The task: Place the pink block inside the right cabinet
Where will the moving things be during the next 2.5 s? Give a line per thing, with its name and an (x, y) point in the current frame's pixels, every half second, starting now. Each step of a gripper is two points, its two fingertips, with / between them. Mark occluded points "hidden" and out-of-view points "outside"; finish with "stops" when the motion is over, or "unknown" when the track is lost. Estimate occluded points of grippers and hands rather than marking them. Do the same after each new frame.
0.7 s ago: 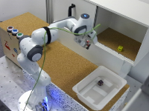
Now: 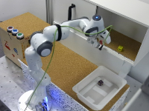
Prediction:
pink block: (101, 43) (107, 42) (108, 43) stops
gripper: (104, 41)/(101, 39) (110, 40)/(108, 39) (111, 40)/(108, 38) (110, 38)/(107, 37) (104, 37)/(101, 35) (102, 39)/(96, 35)

